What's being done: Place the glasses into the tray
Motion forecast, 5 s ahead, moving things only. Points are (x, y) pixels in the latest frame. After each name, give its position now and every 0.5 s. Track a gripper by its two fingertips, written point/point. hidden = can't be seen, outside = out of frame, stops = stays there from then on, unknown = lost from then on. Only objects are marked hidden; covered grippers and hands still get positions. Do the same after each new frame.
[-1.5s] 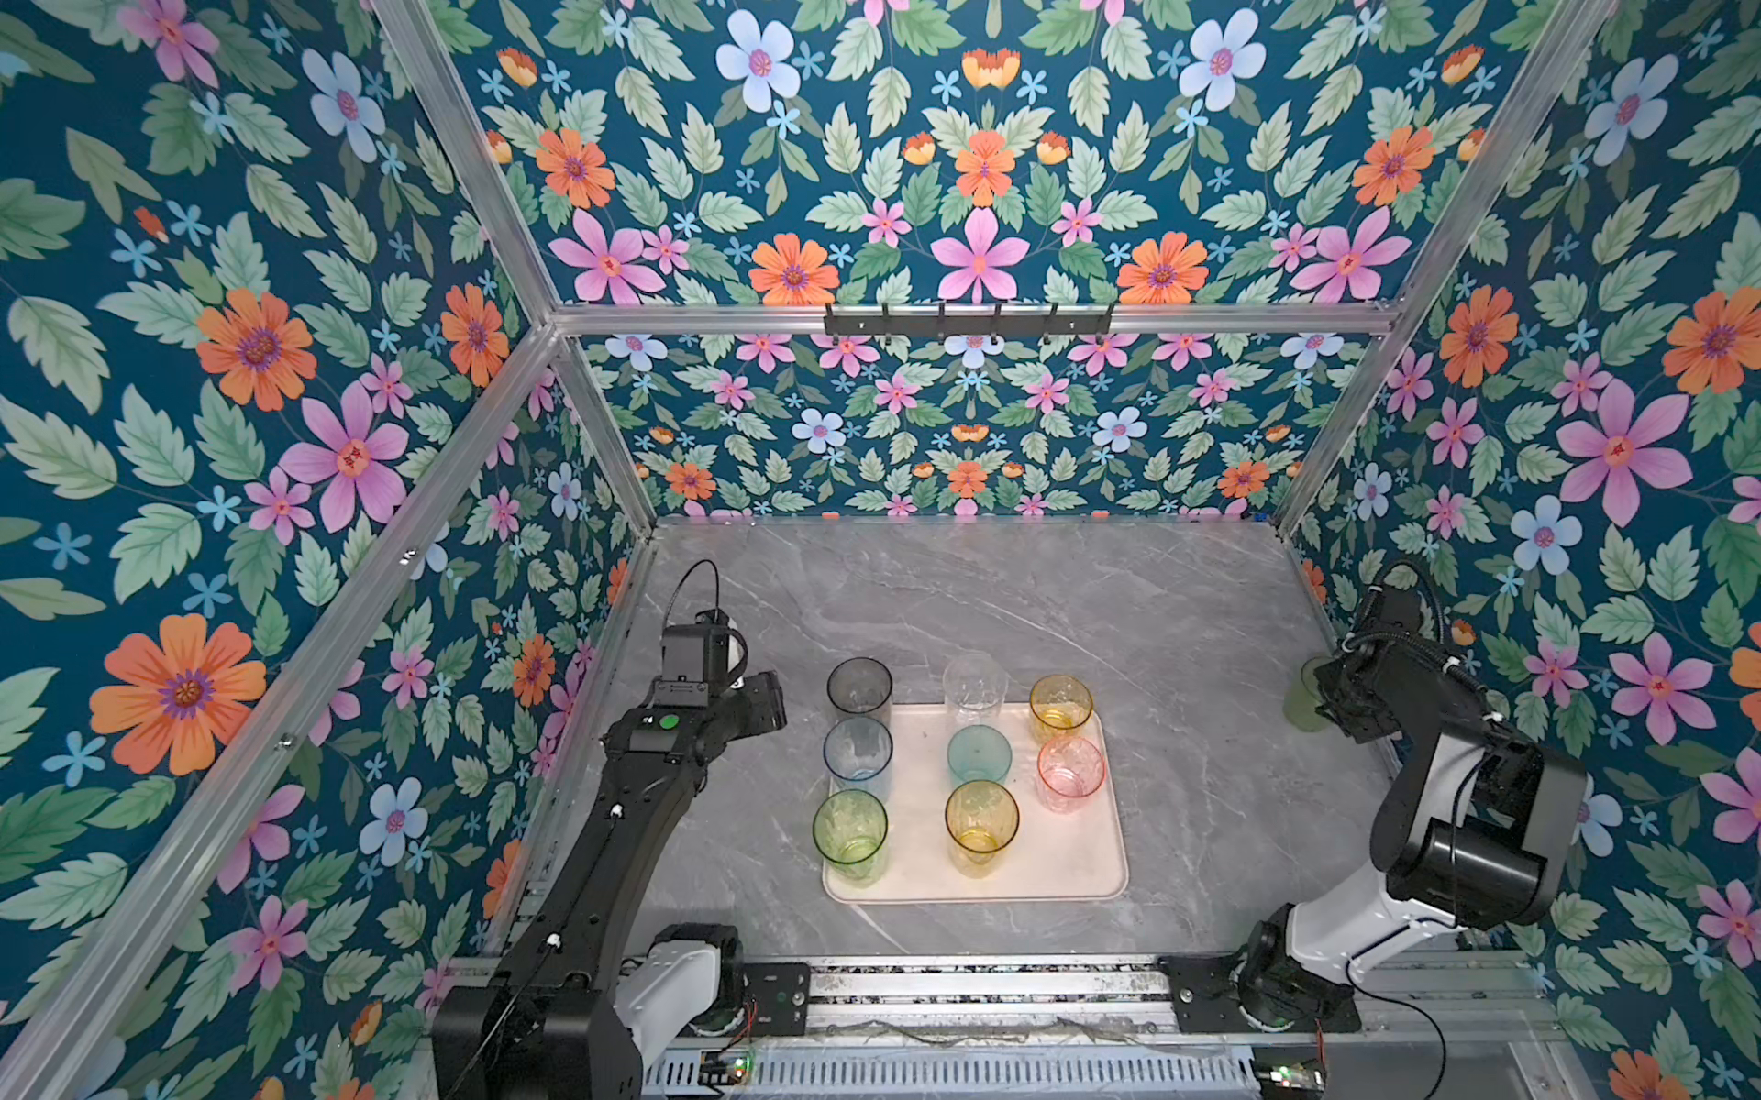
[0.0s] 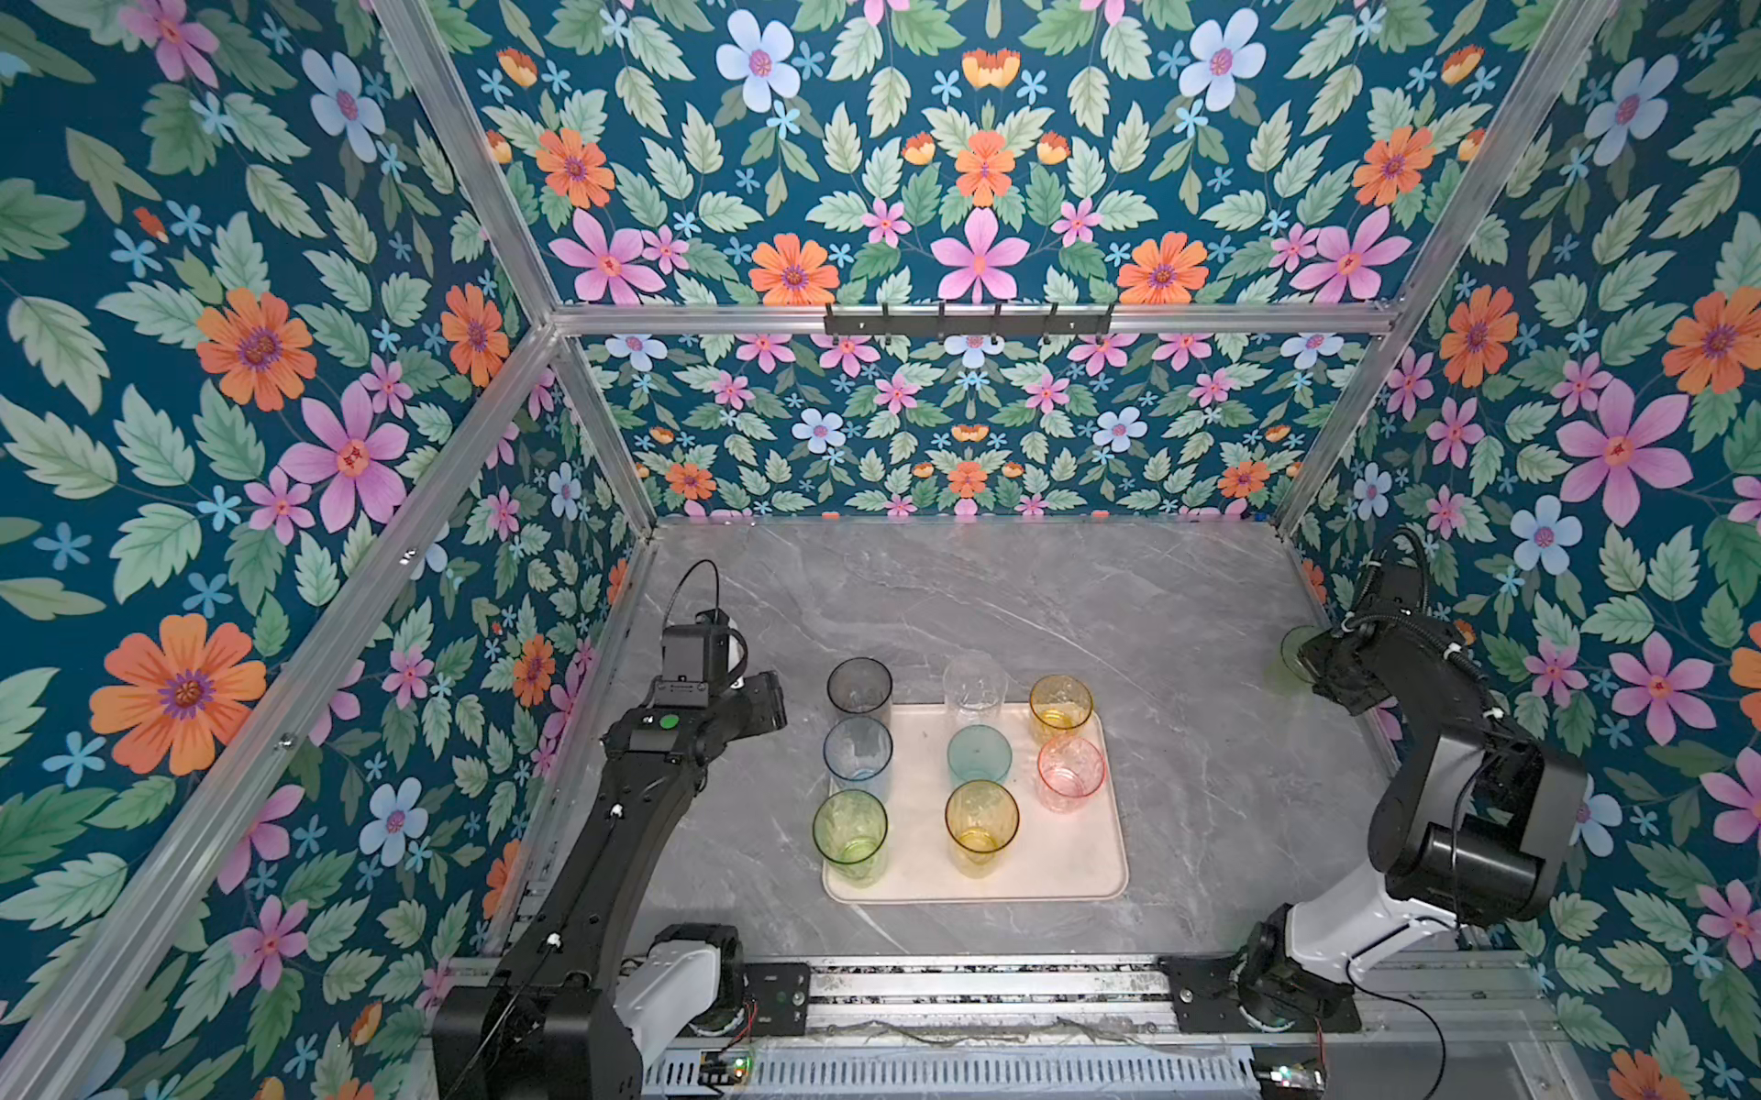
green translucent glass: (1304, 657) (1269, 653) (1235, 652) (1204, 682) (1170, 737) (1156, 789) (1145, 818) (1124, 829) (1099, 834) (1089, 837) (1083, 838)
right gripper: (1307, 663)/(1315, 671) (1278, 657)/(1288, 665) (1250, 654)/(1261, 663) (1223, 686)/(1234, 693) (1195, 739)/(1206, 745) (1179, 789)/(1190, 793) (1164, 821)/(1176, 824) (1139, 834)/(1153, 837) (1110, 839)/(1127, 841) (1098, 840)/(1115, 843) (1092, 841)/(1108, 844)

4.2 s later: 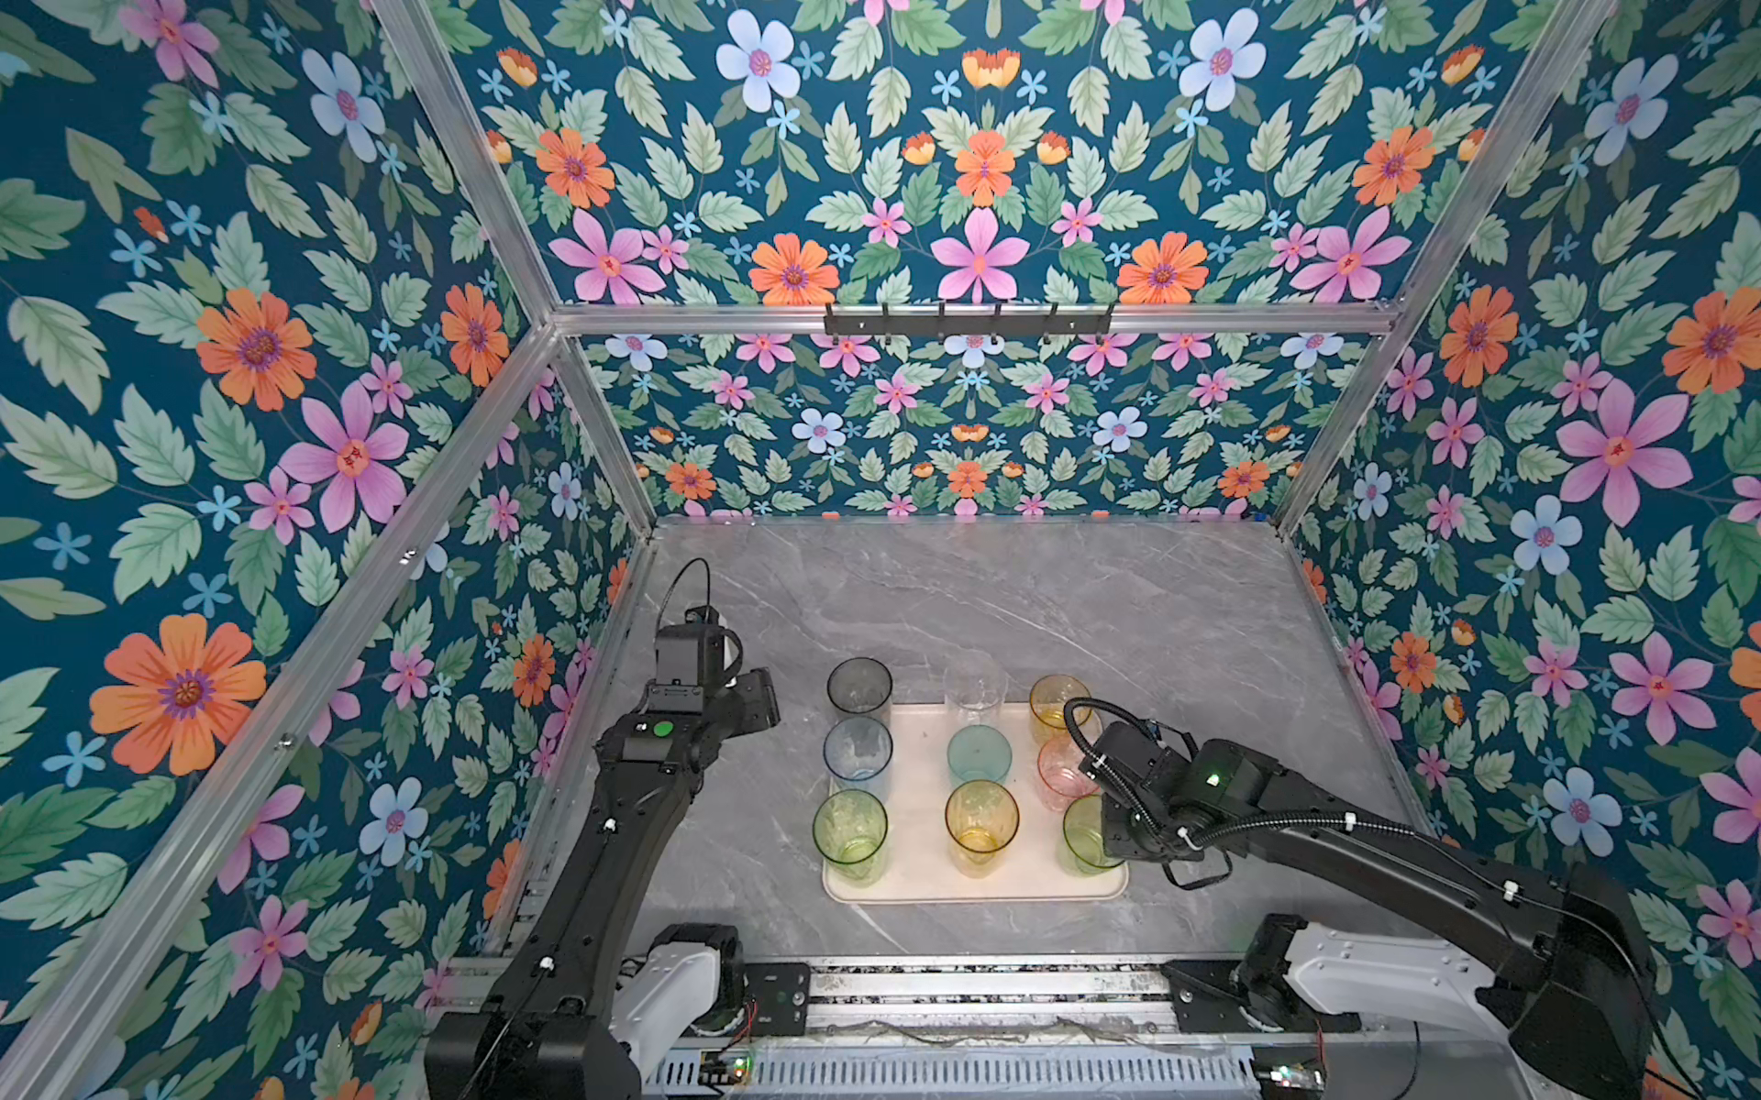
left gripper: (773, 723)/(765, 682) (773, 723)/(765, 682) (773, 723)/(765, 682) (773, 723)/(765, 682) (773, 723)/(765, 682) (775, 712)/(765, 669) (769, 676)/(749, 634) (709, 694)/(706, 649) (623, 760)/(663, 706) (638, 736)/(709, 686) (657, 707)/(745, 669)
right gripper: (1103, 839)/(1120, 841) (1096, 841)/(1112, 843) (1091, 840)/(1107, 842) (1088, 835)/(1108, 839) (1094, 815)/(1106, 797) (1120, 759)/(1121, 723) (1155, 688)/(1155, 651) (1178, 662)/(1184, 626) (1194, 671)/(1206, 634) (1192, 698)/(1204, 659) (1177, 716)/(1185, 677)

